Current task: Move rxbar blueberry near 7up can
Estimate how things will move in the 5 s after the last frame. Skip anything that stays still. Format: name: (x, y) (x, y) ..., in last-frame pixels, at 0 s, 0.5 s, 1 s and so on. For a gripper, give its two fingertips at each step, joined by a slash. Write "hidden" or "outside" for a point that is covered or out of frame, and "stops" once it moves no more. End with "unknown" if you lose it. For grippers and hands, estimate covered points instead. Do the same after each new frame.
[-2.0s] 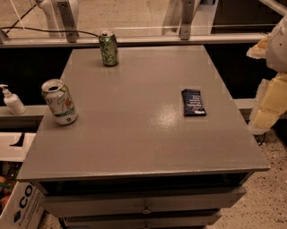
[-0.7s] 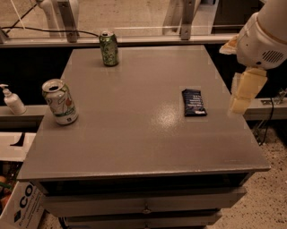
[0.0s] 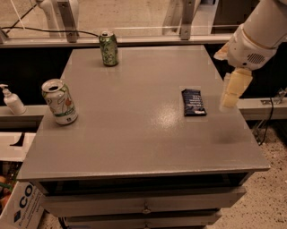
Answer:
robot gripper: (225, 110)/(215, 57) (217, 112)/(209, 64) (209, 114)/(201, 68) (205, 115)/(197, 70) (201, 117)/(194, 75) (197, 117)/(191, 81) (196, 114)/(191, 89) (195, 107)/(191, 91) (196, 98)/(194, 94) (188, 86)/(186, 82) (185, 82)/(182, 79)

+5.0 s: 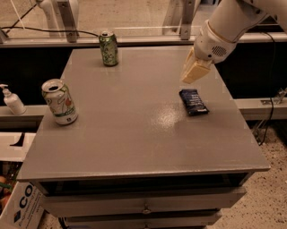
dark blue rxbar: (194, 102) (194, 102) (194, 102) (194, 102) (194, 102) (194, 102) (193, 99) (194, 98) (194, 97) (195, 95) (192, 90)
robot gripper: (185, 82)/(182, 79) (189, 86)/(186, 82) (194, 99)/(188, 72) (197, 109)/(189, 68) (198, 114)/(189, 71) (197, 115)/(189, 77) (194, 112)/(189, 86) (193, 109)/(189, 87) (193, 105)/(190, 87) (194, 101)/(191, 87) (195, 90)/(192, 87)

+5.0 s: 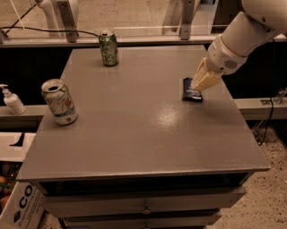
robot gripper: (195, 90)/(192, 87) (196, 87)/(193, 84) (200, 87)/(197, 83) (202, 90)/(198, 78) (204, 103)/(199, 66) (207, 104)/(197, 56) (207, 102)/(189, 52) (211, 102)/(182, 56) (213, 102)/(177, 61) (214, 102)/(174, 65) (211, 102)/(177, 76)

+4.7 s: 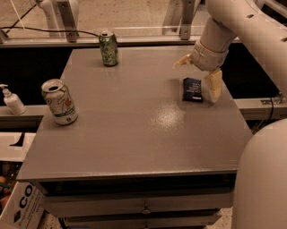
dark blue rxbar: (192, 90) (192, 90) (190, 89) (187, 88) (184, 87) (180, 89) (171, 95) (155, 103) (148, 104) (142, 99) (127, 93)
robot gripper: (214, 102)/(174, 66) (210, 102)/(178, 81) (203, 99)/(179, 85) (195, 94)/(179, 84) (192, 92)/(177, 83) (188, 94)/(173, 84) (179, 101)/(165, 89) (164, 109)/(148, 96) (157, 110)/(141, 96) (151, 106)/(134, 92) (136, 99)/(119, 85)

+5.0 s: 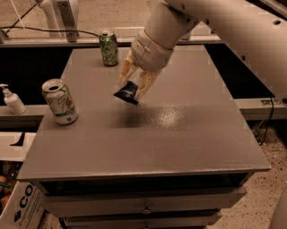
dark blue rxbar: (127, 93) (114, 95) (100, 98) (90, 101) (88, 105) (88, 108) (86, 108) stops
white and green 7up can: (60, 102) (60, 102) (60, 102) (60, 102) (60, 102) (59, 102) (54, 102) (49, 101) stops
robot gripper: (136, 99)/(119, 85) (123, 101)/(105, 88) (110, 103)/(91, 91) (100, 106)/(81, 94) (98, 110)/(80, 97) (97, 112)/(80, 98) (95, 112)/(77, 96) (97, 113)/(68, 89) (109, 115)/(65, 81) (125, 116)/(76, 75) (140, 115)/(101, 66)

